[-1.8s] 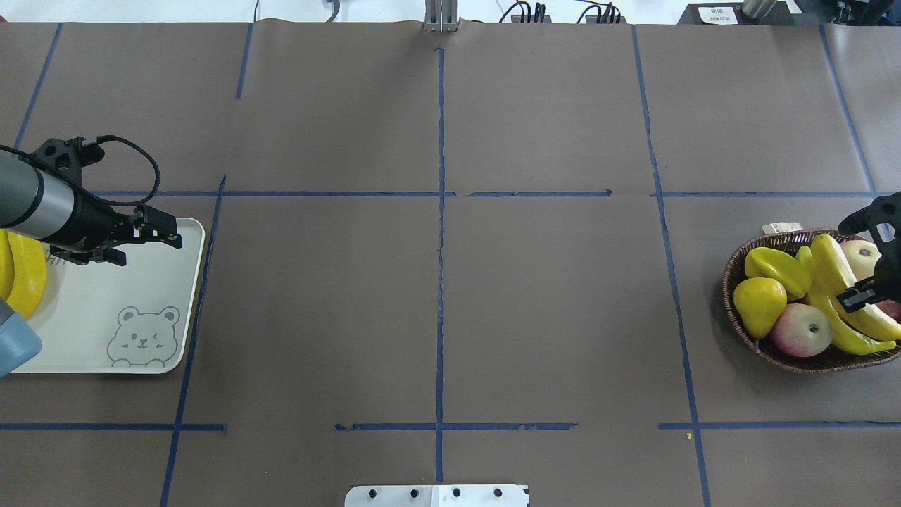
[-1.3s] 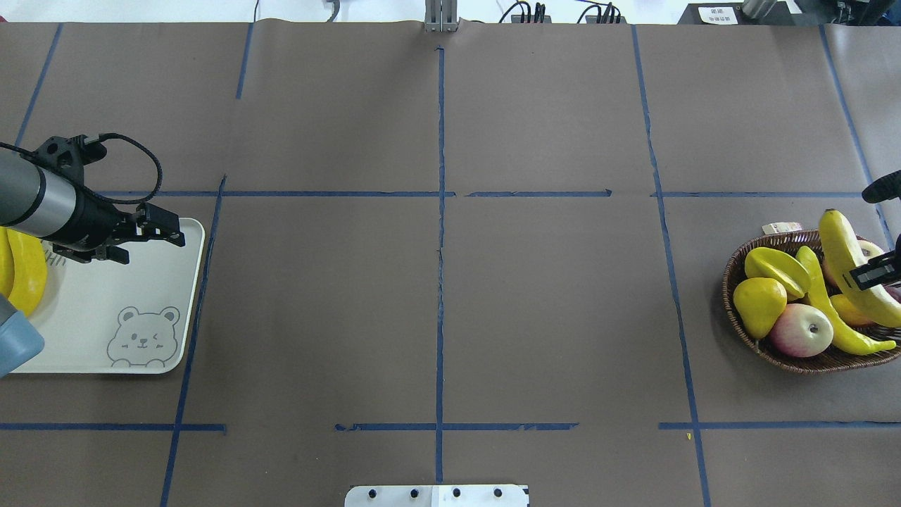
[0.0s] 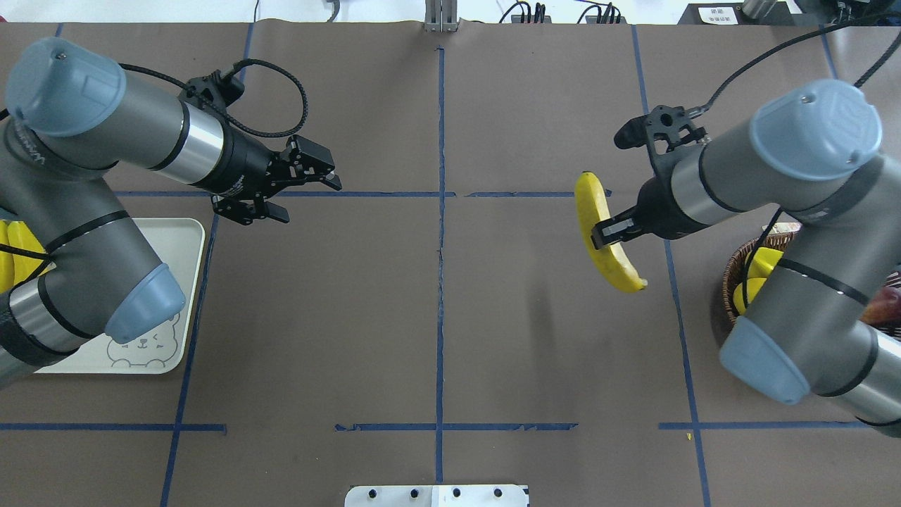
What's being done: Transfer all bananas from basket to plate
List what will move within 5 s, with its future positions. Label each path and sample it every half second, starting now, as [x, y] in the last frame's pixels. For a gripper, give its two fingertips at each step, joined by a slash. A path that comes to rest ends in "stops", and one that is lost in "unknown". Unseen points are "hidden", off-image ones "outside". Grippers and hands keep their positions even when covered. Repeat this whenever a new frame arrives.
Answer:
yellow banana with brown tip: [602, 235] [513, 236] [450, 241] [438, 249] [429, 255] [429, 257] [434, 258] [426, 242] [354, 228] [253, 218] [159, 211]
robot's left gripper: [289, 215]/[337, 186] [343, 215]/[391, 181] [378, 218]/[426, 183] [391, 224]/[439, 190] [394, 230]/[440, 198] [408, 228]/[437, 207] [413, 229]/[437, 212] [406, 225]/[427, 211] [346, 200]/[366, 185] [219, 175]/[238, 160] [101, 199]/[122, 188]
robot's right gripper: [594, 241]/[612, 235] [492, 240]/[511, 236] [437, 245]/[457, 241] [418, 254]/[439, 250] [414, 254]/[435, 250] [413, 255]/[434, 250] [407, 255]/[439, 249] [399, 255]/[460, 244] [437, 250]/[497, 240] [510, 237]/[567, 231] [596, 227]/[655, 213]

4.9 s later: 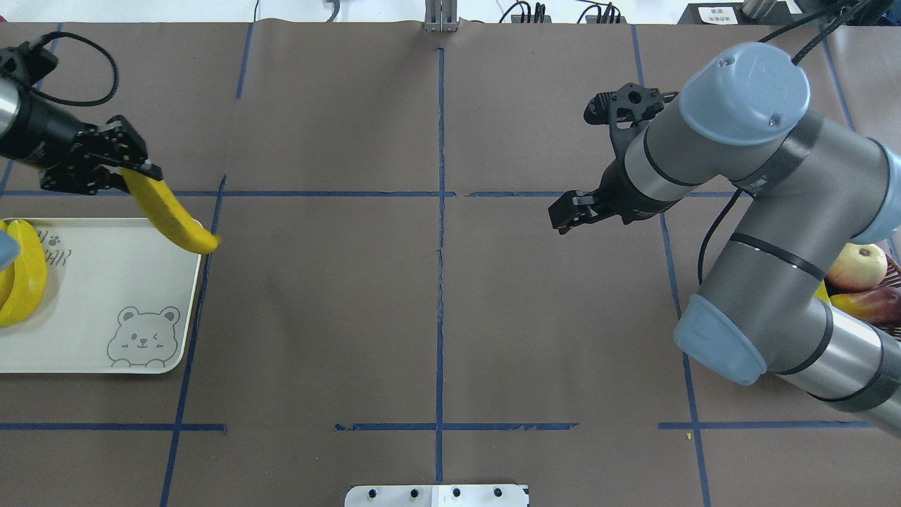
yellow banana with brown tip: [166, 208] [114, 224] [62, 239] [20, 254] [24, 265] [28, 275] [44, 281] [72, 280] [73, 279] hidden hidden
robot's left gripper: [115, 195]/[136, 183] [66, 209]/[87, 198] [17, 194]/[42, 187] outside/[21, 225] [1, 265]/[34, 266] [14, 271]/[45, 274] [7, 259]/[46, 265] outside/[35, 237] [39, 203]/[107, 218] [109, 220]/[174, 226] [127, 229]/[191, 234]
robot's right gripper: [584, 227]/[642, 215] [657, 220]/[715, 200] [671, 220]/[729, 199] [679, 222]/[737, 200] [683, 224]/[739, 201] [682, 224]/[739, 201] [682, 223]/[739, 201] [684, 221]/[741, 199] [732, 232]/[790, 208] [817, 265]/[875, 237] [834, 294]/[881, 264]

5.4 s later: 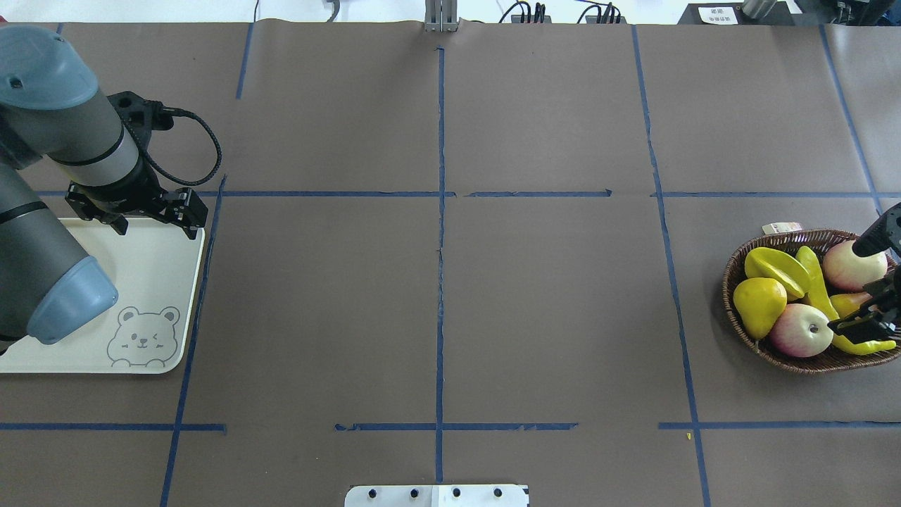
bright yellow banana: [835, 307] [835, 307] [835, 307] [835, 307] [835, 307] [835, 307] [829, 306] [833, 295] [839, 274] [798, 239] [751, 210]
robot's left gripper: [127, 230]/[191, 234] [132, 236]/[196, 240] [134, 240]/[198, 243] [134, 240]/[199, 243] [134, 240]/[199, 243] [134, 240]/[199, 243] [134, 240]/[198, 243] [134, 240]/[198, 243] [135, 240]/[199, 243] [161, 232]/[223, 236] [236, 237]/[294, 232]
robot's right gripper: [833, 326]/[868, 290] [847, 345]/[868, 308] [842, 355]/[858, 322] [832, 351]/[847, 320] [831, 355]/[846, 324] [831, 355]/[845, 328] [831, 350]/[840, 333] [839, 340]/[848, 323] [853, 319]/[864, 302] [816, 286]/[828, 271] [743, 248]/[758, 236]

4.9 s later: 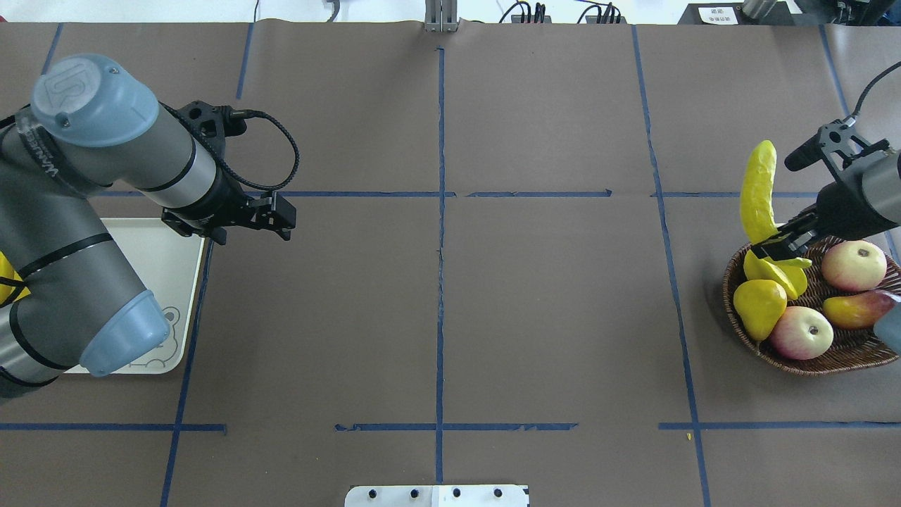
bright yellow banana: [763, 210] [676, 209] [579, 228] [508, 241] [467, 251] [456, 249] [448, 252] [450, 252] [448, 253] [422, 249] [352, 246]
robot's left gripper: [226, 238]/[285, 234] [288, 233]/[342, 222] [324, 220]/[377, 206] [365, 206]/[417, 183] [396, 208]/[446, 183] [422, 230]/[472, 204] [439, 244]/[483, 221] [453, 240]/[478, 226] [447, 233]/[467, 223] [410, 238]/[429, 228] [346, 220]/[364, 209]
robot's right gripper: [754, 251]/[768, 239] [659, 240]/[675, 231] [566, 266]/[581, 257] [483, 287]/[498, 276] [452, 295]/[467, 283] [440, 292]/[456, 282] [431, 293]/[448, 282] [429, 293]/[447, 282] [426, 288]/[468, 272] [473, 287]/[514, 272] [544, 262]/[583, 253]

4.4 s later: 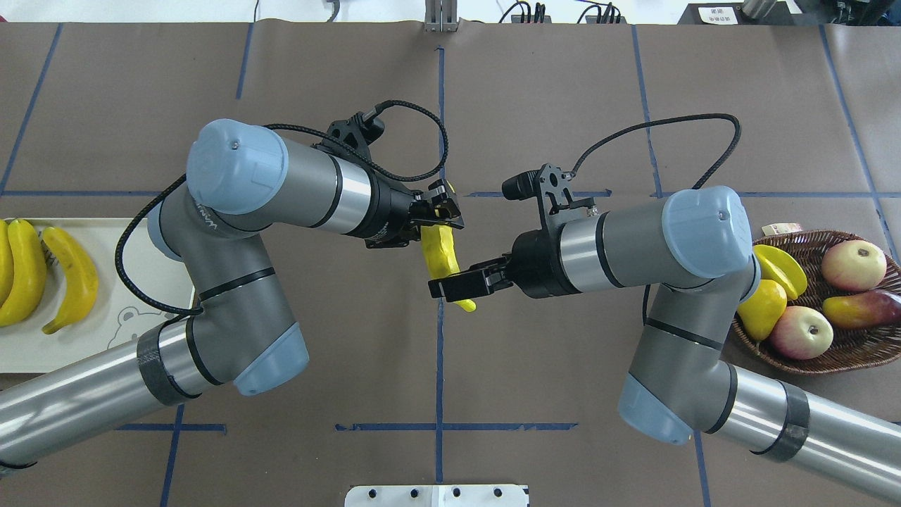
bright yellow banana: [441, 249] [370, 247] [300, 245] [222, 248] [132, 255] [89, 256] [89, 270] [96, 280] stops
robot's left gripper: [422, 237]/[440, 227] [364, 225]/[382, 214] [298, 222]/[319, 214] [222, 228]/[247, 227] [135, 234]/[161, 238] [70, 225]/[97, 232] [88, 253]/[113, 258] [86, 260]/[111, 266] [72, 251]/[111, 262] [55, 229]/[116, 252] outside/[57, 220]
robot's right gripper: [456, 288]/[497, 273] [524, 270]/[563, 259] [590, 245]/[632, 241] [654, 245]/[698, 241] [726, 243]/[777, 227] [756, 246]/[808, 223] [756, 246]/[809, 222] [756, 246]/[808, 223] [754, 245]/[806, 222] [755, 246]/[807, 222] [793, 240]/[843, 214]

